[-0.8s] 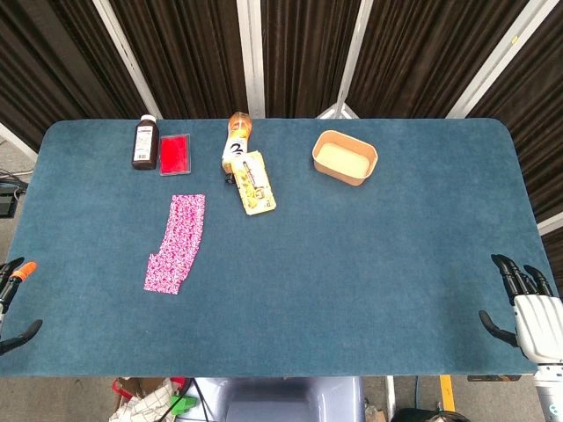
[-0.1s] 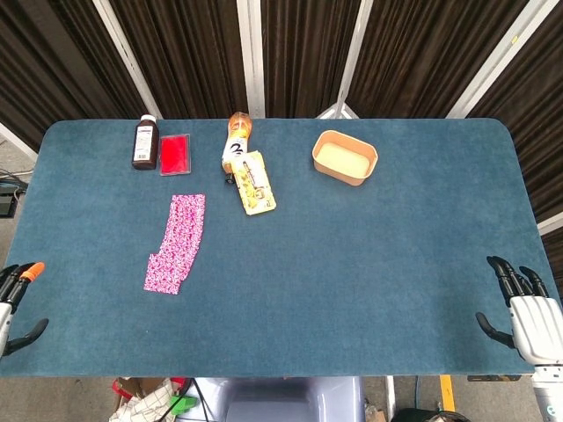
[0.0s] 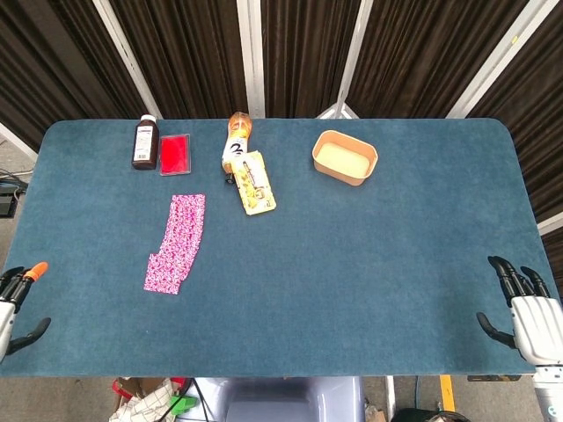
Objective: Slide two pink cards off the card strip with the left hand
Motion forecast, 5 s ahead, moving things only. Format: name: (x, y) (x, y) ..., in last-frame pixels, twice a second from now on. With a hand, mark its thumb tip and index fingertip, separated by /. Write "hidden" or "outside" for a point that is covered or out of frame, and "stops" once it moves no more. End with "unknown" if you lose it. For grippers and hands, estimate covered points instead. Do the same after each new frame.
pink patterned card: (162, 280) (162, 280) (162, 280) (162, 280) (162, 282) (160, 287) (157, 293) (151, 302) (146, 310) stops
left robot hand: (49, 319)/(46, 264) (79, 309)/(89, 269) (108, 302)/(128, 273) (131, 303)/(150, 274) (142, 306)/(161, 278) (142, 311)/(161, 283) (141, 316)/(158, 289) (133, 326)/(150, 299) (125, 336)/(142, 308) (129, 321)/(148, 289) (138, 305)/(156, 275)
right robot hand: (479, 314)/(489, 258) (480, 314)/(491, 258) (481, 313)/(492, 257) (485, 312)/(497, 256) (488, 312)/(502, 255) stops

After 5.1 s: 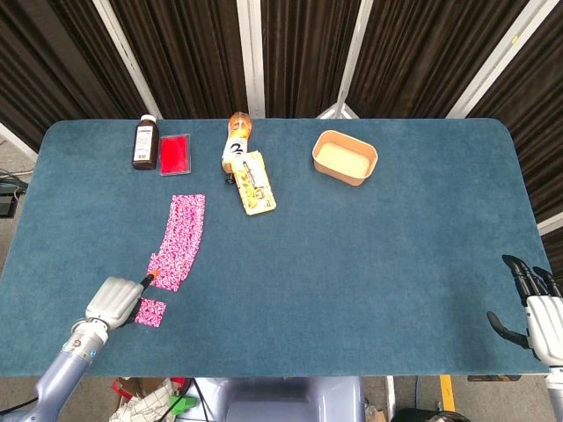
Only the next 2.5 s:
pink patterned card: (164, 276) (164, 276) (154, 277) (127, 278) (101, 280) (91, 282)
left robot hand: (140, 302)/(157, 273) (146, 300)/(163, 273) (139, 301)/(155, 273) (113, 303)/(128, 274) (90, 303)/(103, 274) (83, 308)/(93, 265)

